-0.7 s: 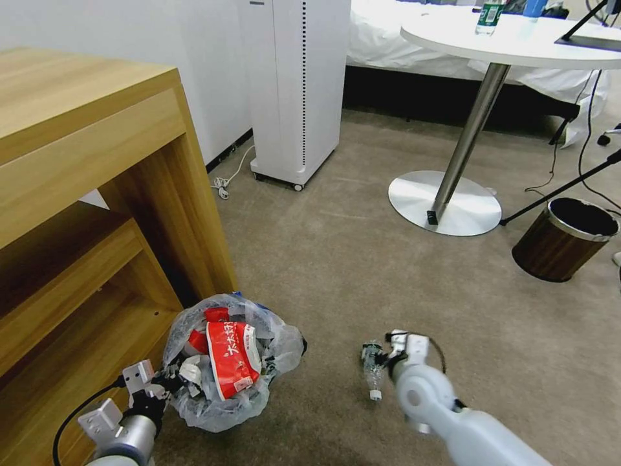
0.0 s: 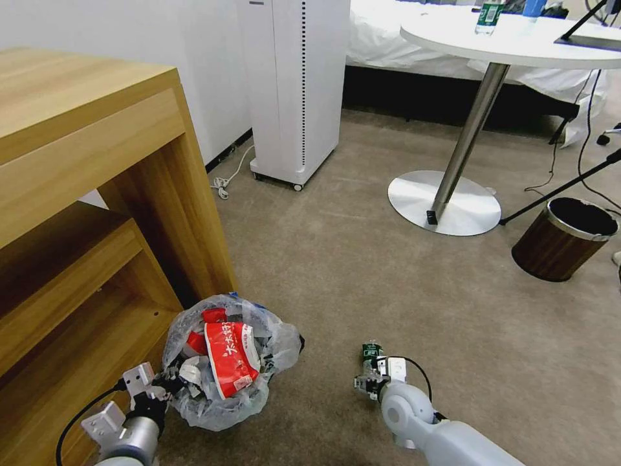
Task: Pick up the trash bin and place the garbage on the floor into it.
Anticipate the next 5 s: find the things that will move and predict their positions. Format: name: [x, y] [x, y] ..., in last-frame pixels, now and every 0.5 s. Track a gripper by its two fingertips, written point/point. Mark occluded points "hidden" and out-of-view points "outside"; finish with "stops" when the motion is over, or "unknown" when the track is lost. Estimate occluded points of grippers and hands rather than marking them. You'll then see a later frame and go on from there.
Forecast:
plastic bottle with green label: [373, 368] [375, 357] [377, 345] [329, 319] [247, 283] [223, 331] [227, 347] [229, 338] [231, 341] [230, 345] [228, 350]
robot's right gripper: [391, 379]/[356, 377] [377, 379]/[353, 377] [375, 372]/[366, 372] [334, 278]/[330, 278] [238, 308]/[233, 310] [215, 354]/[210, 356] [225, 368]/[220, 371] [236, 354]/[219, 361] [241, 345]/[201, 367] [237, 346]/[194, 372] [239, 346]/[197, 373]

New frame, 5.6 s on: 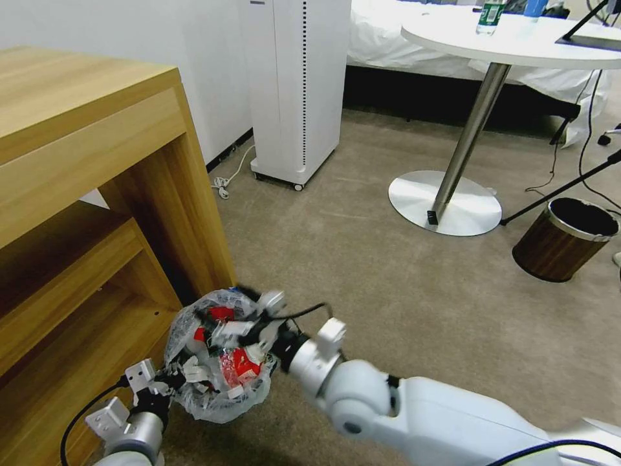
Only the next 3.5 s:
trash bin with plastic liner: [230, 355] [228, 362] [226, 370] [224, 377] stops
plastic bottle with green label: [226, 355] [223, 360] [220, 364] [216, 369] stops
robot's left gripper: [180, 352]/[180, 352] [175, 360]/[175, 360] [175, 375]/[175, 375] [175, 372]/[176, 372] [146, 368]/[171, 357] [124, 333]/[172, 319] [124, 324]/[178, 316] [130, 330]/[182, 325]
robot's right gripper: [240, 283]/[199, 306] [327, 208]/[287, 219] [389, 191]/[350, 194] [399, 197]/[359, 200] [399, 201]/[360, 203] [446, 187]/[403, 186] [557, 216]/[500, 210] [537, 269]/[486, 258]

